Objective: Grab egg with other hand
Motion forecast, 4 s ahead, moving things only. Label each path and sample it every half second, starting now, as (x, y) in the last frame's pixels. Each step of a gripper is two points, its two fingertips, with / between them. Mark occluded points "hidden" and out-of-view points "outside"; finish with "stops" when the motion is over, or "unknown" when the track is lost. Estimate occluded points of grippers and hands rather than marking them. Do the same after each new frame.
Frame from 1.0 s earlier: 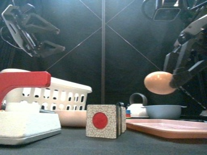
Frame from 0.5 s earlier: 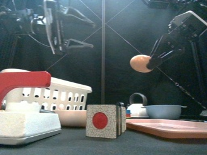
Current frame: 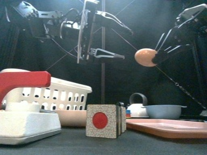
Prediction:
brown egg: (147, 58) (146, 50) (146, 49) (146, 49) (146, 48) (147, 48) stops
left gripper: (132, 33)/(124, 57) (140, 29)/(133, 56) (145, 32)/(138, 57) (149, 35)/(142, 56) (150, 37)/(144, 55) stops
right gripper: (153, 61)/(153, 57) (152, 54)/(152, 49) (152, 54)/(152, 49) (153, 54)/(153, 49) (153, 54)/(153, 48) (154, 53)/(154, 48) (155, 52)/(154, 47) (151, 51)/(150, 45) (149, 51)/(148, 45)

